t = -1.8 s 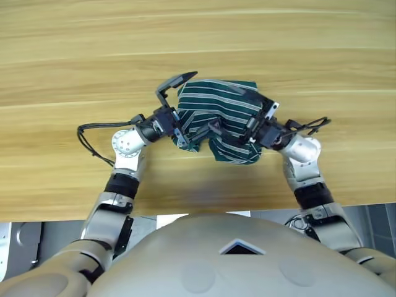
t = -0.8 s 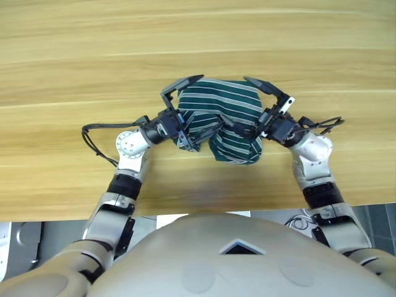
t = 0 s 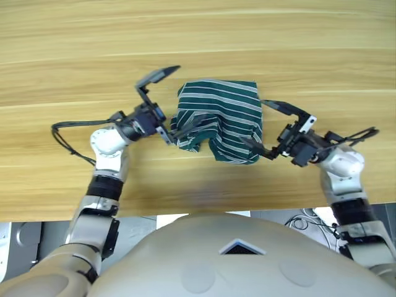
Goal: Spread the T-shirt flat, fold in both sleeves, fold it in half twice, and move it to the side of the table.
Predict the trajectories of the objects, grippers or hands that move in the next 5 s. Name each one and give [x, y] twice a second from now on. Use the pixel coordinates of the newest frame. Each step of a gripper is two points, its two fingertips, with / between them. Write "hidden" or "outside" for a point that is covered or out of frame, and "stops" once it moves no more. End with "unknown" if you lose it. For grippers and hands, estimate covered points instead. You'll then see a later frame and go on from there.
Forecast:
green striped T-shirt: [220, 118] [220, 118] [217, 121] [216, 113] [201, 107] stops
left gripper: [180, 66]/[207, 115] [166, 90]/[182, 128] [168, 91]/[171, 125] [141, 77]/[144, 109] [109, 64]/[116, 101] [124, 95]/[132, 134] [148, 118]/[147, 142] [151, 127]/[150, 134] [153, 119]/[152, 122] [153, 121]/[154, 131] [149, 116]/[150, 134]
right gripper: [260, 101]/[239, 138] [256, 108]/[245, 136] [256, 111]/[251, 137] [276, 101]/[271, 128] [293, 88]/[281, 116] [256, 113]/[249, 144] [247, 138]/[246, 153] [249, 142]/[249, 147] [249, 140]/[249, 144] stops

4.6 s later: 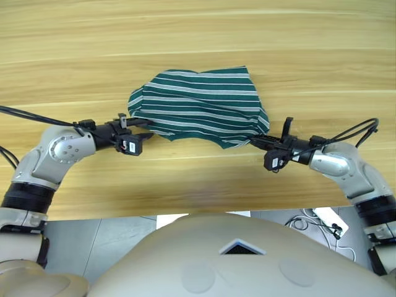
green striped T-shirt: [201, 106] [201, 106] [204, 105] [214, 110] [210, 128] [195, 16] [210, 39] [208, 73] [205, 106] stops
left gripper: [153, 122]/[154, 134] [149, 118]/[150, 133] [151, 118]/[150, 122] [141, 95]/[141, 101] [105, 129]/[104, 135] outside [121, 50]/[121, 55] [135, 105]/[137, 114] [150, 159]/[153, 172] [134, 99]/[137, 119] [129, 108]/[131, 120]
right gripper: [249, 138]/[250, 142] [249, 137]/[250, 142] [256, 126]/[257, 132] [296, 93]/[298, 101] [343, 124]/[346, 133] outside [304, 26]/[304, 35] [294, 81]/[292, 96] [284, 136]/[279, 157] [308, 79]/[294, 112] [317, 50]/[290, 90]

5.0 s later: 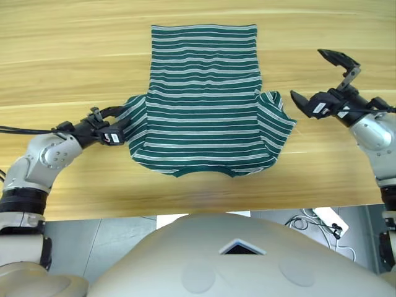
green striped T-shirt: [205, 106] [205, 106] [206, 108] [208, 109] [209, 110] [209, 110] [209, 110] [209, 109] [210, 109] [213, 108] [215, 106]
left gripper: [129, 108]/[131, 120] [131, 112]/[132, 124] [126, 112]/[128, 123] [109, 118]/[112, 130] [116, 121]/[116, 132] [124, 111]/[123, 122] [125, 114]/[124, 119] [125, 117]/[124, 121] [131, 112]/[130, 116] [153, 108]/[152, 112] [176, 107]/[175, 111]
right gripper: [317, 50]/[290, 90] [299, 92]/[284, 126] [304, 101]/[288, 135] [312, 95]/[291, 131] [320, 81]/[293, 120] [321, 79]/[292, 119] [321, 80]/[292, 119] [316, 82]/[289, 121] [311, 85]/[285, 124] [302, 89]/[280, 128] [299, 89]/[277, 128]

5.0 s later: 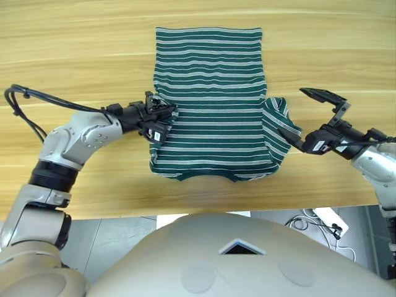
left gripper: [176, 107]/[175, 111] [180, 100]/[179, 111] [184, 92]/[184, 111] [185, 92]/[184, 111] [185, 92]/[184, 111] [185, 91]/[184, 111] [185, 91]/[185, 111] [186, 90]/[185, 111] [188, 89]/[188, 110] [161, 113]/[163, 137] [155, 140]/[155, 164]
right gripper: [299, 89]/[277, 128] [309, 95]/[291, 131] [319, 101]/[304, 134] [306, 111]/[297, 136] [300, 122]/[297, 133] [290, 128]/[291, 133] [273, 120]/[274, 126] [248, 123]/[249, 127] [235, 119]/[235, 129] [282, 104]/[271, 132] [270, 146]/[267, 174]

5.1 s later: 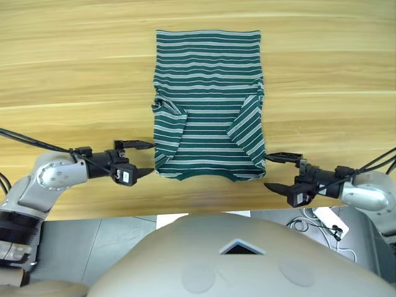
green striped T-shirt: [209, 105] [209, 105] [209, 105] [209, 119] [208, 137] [207, 101] [206, 95] [205, 92] [205, 92] [207, 114] [206, 147]
left gripper: [155, 145]/[155, 169] [163, 153]/[158, 168] [161, 160]/[159, 164] [148, 165]/[147, 168] [139, 165]/[137, 170] [145, 65]/[145, 69] [161, 64]/[161, 68] [153, 47]/[157, 52] [128, 21]/[140, 26] [107, 4]/[123, 10] [103, 2]/[119, 8]
right gripper: [264, 157]/[264, 184] [263, 159]/[264, 172] [260, 167]/[262, 171] [270, 181]/[272, 186] [283, 187]/[285, 192] [276, 67]/[276, 72] [263, 65]/[263, 70] [253, 72]/[252, 83] [244, 86]/[243, 106] [223, 95]/[219, 130] [178, 95]/[173, 136]

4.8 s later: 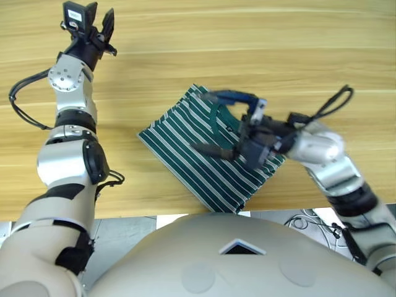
green striped T-shirt: [210, 147] [200, 146] [207, 132] [214, 120] [212, 121] [212, 121] [212, 121] [210, 124] [212, 138] [212, 126] [216, 110]
left gripper: [97, 2]/[113, 8] [111, 2]/[127, 9] [133, 30]/[147, 43] [156, 86]/[165, 106] [171, 147]/[170, 176] [182, 152]/[177, 179] [181, 160]/[176, 176] [179, 169]/[177, 175] [173, 178]/[172, 183] [166, 140]/[165, 145] [179, 101]/[178, 107]
right gripper: [200, 95]/[189, 145] [145, 95]/[147, 124] [194, 59]/[181, 101] [246, 76]/[229, 120] [259, 155]/[263, 183] [248, 153]/[251, 176] [241, 161]/[245, 173] [241, 167]/[245, 173] [246, 183]/[249, 188] [249, 139]/[251, 144] [250, 106]/[250, 112]

